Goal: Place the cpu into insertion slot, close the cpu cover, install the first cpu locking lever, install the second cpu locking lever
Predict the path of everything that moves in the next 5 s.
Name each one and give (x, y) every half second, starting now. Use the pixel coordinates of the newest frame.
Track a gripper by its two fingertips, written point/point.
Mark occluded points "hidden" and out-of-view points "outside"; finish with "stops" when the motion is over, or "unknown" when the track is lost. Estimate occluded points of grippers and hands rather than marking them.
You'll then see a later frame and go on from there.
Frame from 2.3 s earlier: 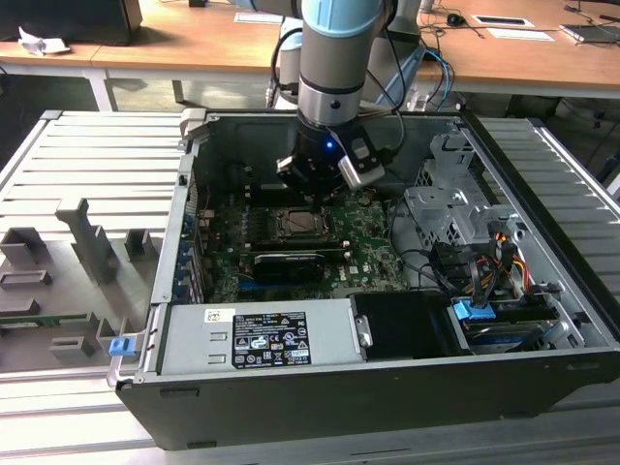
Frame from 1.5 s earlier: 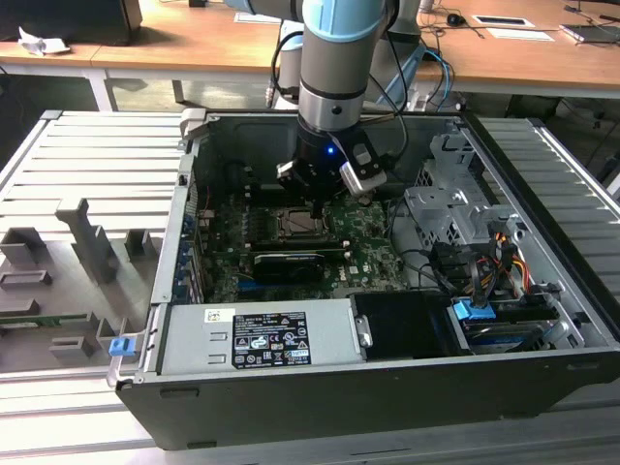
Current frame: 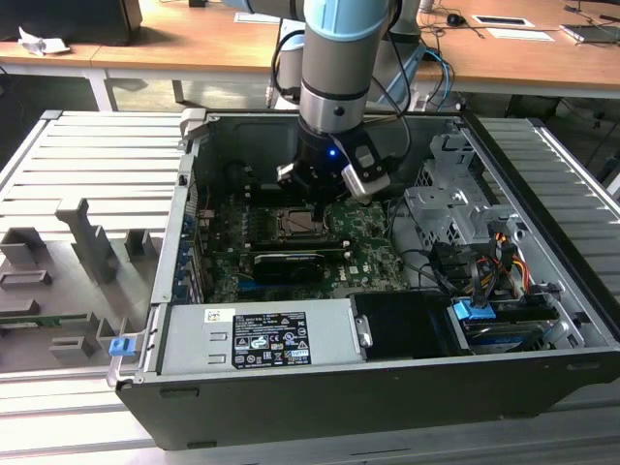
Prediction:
gripper: (317, 222)/(317, 222) (317, 221)/(317, 221) (318, 224)/(318, 224) (318, 227)/(318, 227) (319, 226)/(318, 226) (319, 229)/(319, 229) (314, 233)/(313, 233) (302, 233)/(302, 233) (292, 235)/(291, 235) stops

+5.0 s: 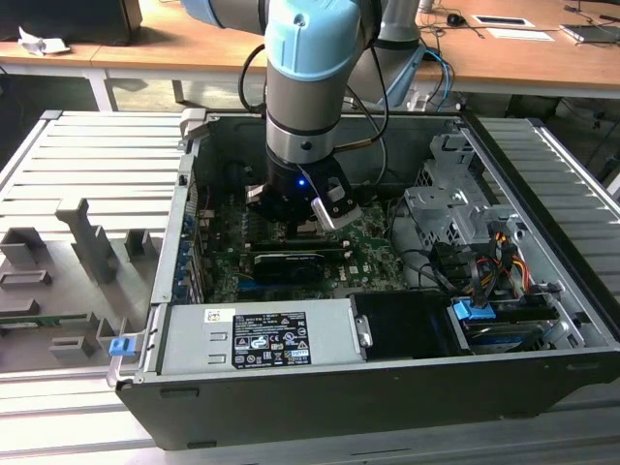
gripper: (291, 237)/(291, 237) (291, 237)/(291, 237) (291, 238)/(291, 238) (291, 240)/(291, 240) (291, 243)/(290, 243) (288, 244)/(288, 244) (285, 244)/(285, 244) (280, 243)/(280, 243) stops

